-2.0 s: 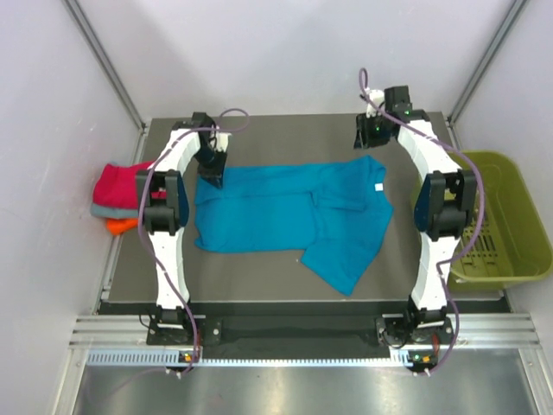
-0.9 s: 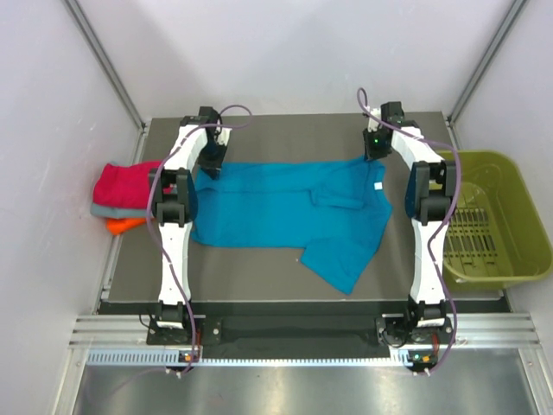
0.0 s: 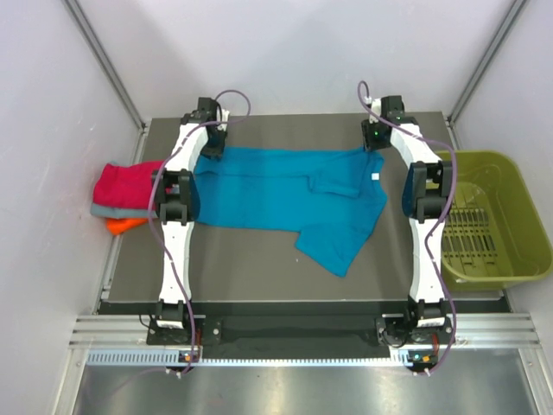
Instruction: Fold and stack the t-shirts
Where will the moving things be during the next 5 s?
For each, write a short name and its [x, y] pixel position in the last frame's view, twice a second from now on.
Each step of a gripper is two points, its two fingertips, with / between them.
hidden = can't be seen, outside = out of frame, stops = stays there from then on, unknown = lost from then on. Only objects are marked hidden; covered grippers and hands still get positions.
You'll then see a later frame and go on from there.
robot's left gripper: [211, 158]/[219, 160] [183, 153]/[201, 154] [193, 190]/[207, 191] [187, 192]/[200, 192] [184, 185]/[197, 184] [183, 183]/[196, 182] [183, 197]/[196, 194] [183, 203]/[194, 201] [184, 214]/[192, 211] [190, 213]/[191, 213] [191, 213]/[191, 213]
robot's right gripper: [366, 150]/[374, 148] [362, 130]/[374, 123] [340, 240]/[341, 232] [338, 272]/[338, 264] [337, 276]/[336, 268] [344, 279]/[343, 271] [343, 266]/[343, 266] [344, 262]/[344, 262] [345, 261]/[345, 261] [344, 259]/[344, 259] [345, 255]/[345, 254]

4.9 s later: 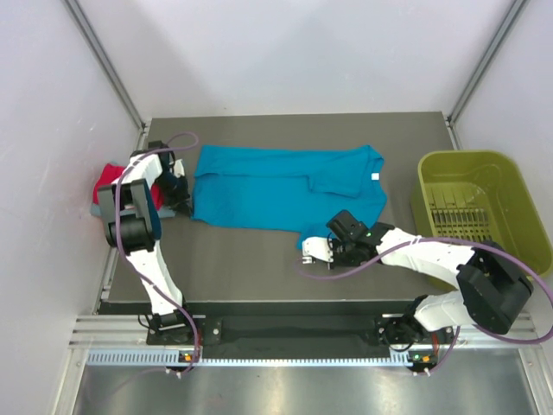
teal t-shirt: [296, 196] [293, 193] [291, 184] [293, 179] stops
robot's left gripper: [192, 215]/[192, 215] [185, 202]/[185, 202] [185, 193]/[185, 193] [187, 174]/[187, 174] [199, 164]/[199, 164] [197, 159]/[197, 159] [196, 157]/[207, 157] [183, 164]/[201, 162] [194, 190]/[211, 187] [202, 188]/[203, 187] [203, 188]/[203, 188]
robot's right gripper: [344, 257]/[344, 257] [344, 225]/[344, 225] [359, 178]/[360, 178] [364, 157]/[364, 157] [360, 147]/[361, 147] [360, 143]/[361, 143] [358, 143]/[359, 142] [355, 144]/[368, 135] [353, 178]/[364, 176] [366, 203]/[377, 202] [373, 206]/[373, 206]

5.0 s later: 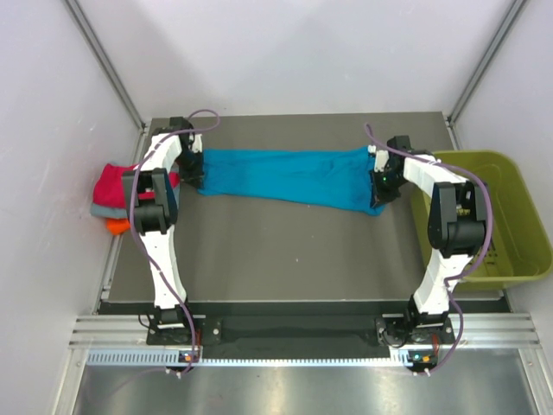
robot's left gripper: [202, 189]/[202, 189] [200, 188]/[201, 188] [188, 184]/[202, 184] [188, 179]/[202, 179] [197, 178]/[205, 179] [204, 179]/[204, 179] [206, 197]/[206, 197] [221, 214]/[221, 214] [220, 222]/[220, 222] [195, 192]/[215, 196] [231, 213]/[240, 219]
robot's right gripper: [373, 206]/[373, 206] [380, 208]/[380, 208] [379, 196]/[392, 194] [364, 163]/[376, 161] [359, 173]/[370, 173] [364, 170]/[365, 170] [363, 162]/[363, 162] [352, 145]/[353, 145] [348, 137]/[348, 137] [342, 136]/[352, 133] [341, 140]/[354, 141]

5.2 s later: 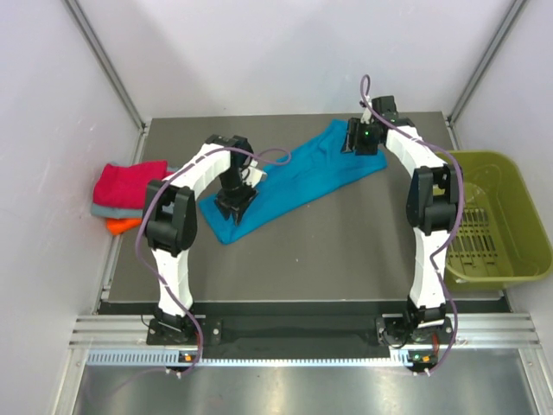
teal t-shirt: [295, 182] [295, 182] [295, 182] [296, 183] [298, 185] [300, 188] [304, 195] [308, 201] [310, 204] stops
robot's left gripper: [229, 220]/[238, 225] [226, 232]/[233, 237] [225, 240]/[232, 245] [232, 245]/[232, 246] [238, 249]/[238, 249] [268, 254]/[268, 254] [287, 268]/[287, 268] [296, 281]/[296, 281] [321, 281]/[321, 281] [319, 276]/[320, 298] [265, 161]/[280, 175]
robot's right gripper: [341, 152]/[354, 153] [339, 153]/[352, 155] [342, 156]/[355, 158] [361, 150]/[368, 150] [367, 157]/[373, 158] [360, 151]/[365, 151] [351, 147]/[358, 147] [351, 142]/[358, 141] [355, 138]/[365, 137] [367, 129]/[378, 129] [367, 146]/[380, 147]

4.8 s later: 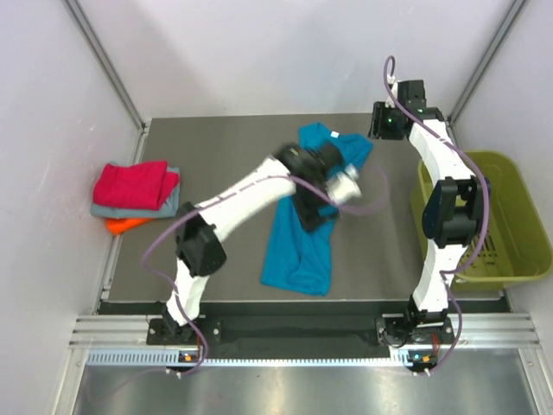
teal t-shirt: [311, 207] [311, 207] [311, 207] [311, 207] [309, 204] [305, 197] [300, 190] stops
robot's left gripper: [302, 212]/[310, 233] [269, 146]/[283, 151] [284, 145]/[295, 144] [292, 151]/[301, 150] [306, 153]/[307, 153] [291, 141]/[291, 141] [272, 142]/[279, 142] [247, 166]/[254, 164] [246, 224]/[253, 219] [258, 246]/[266, 241] [262, 249]/[269, 244]
robot's right gripper: [370, 136]/[382, 137] [362, 150]/[375, 150] [360, 154]/[373, 154] [357, 168]/[371, 166] [359, 167]/[373, 165] [359, 165]/[373, 164] [356, 162]/[370, 161] [345, 207]/[357, 210] [341, 240]/[352, 247] [328, 248]/[338, 255] [313, 255]/[321, 260]

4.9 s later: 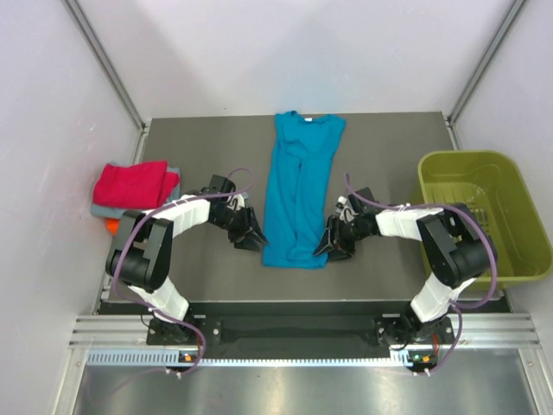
teal t-shirt: [300, 190] [300, 190] [302, 189] [304, 188] [305, 180] [306, 166] [305, 163] stops
robot's left gripper: [261, 249]/[269, 244] [261, 254]/[272, 246] [269, 256]/[269, 256] [273, 243]/[273, 243] [286, 229]/[286, 229] [287, 200]/[287, 200] [287, 170]/[287, 170] [281, 156]/[281, 156] [271, 156]/[280, 153] [259, 200]/[270, 192] [270, 206]/[280, 197]
robot's right gripper: [314, 254]/[323, 260] [314, 256]/[321, 261] [321, 257]/[321, 257] [332, 247]/[332, 248] [337, 243]/[337, 243] [331, 205]/[331, 205] [329, 173]/[329, 173] [327, 168]/[327, 168] [325, 161]/[336, 162] [332, 208]/[342, 212] [329, 201]/[338, 205]

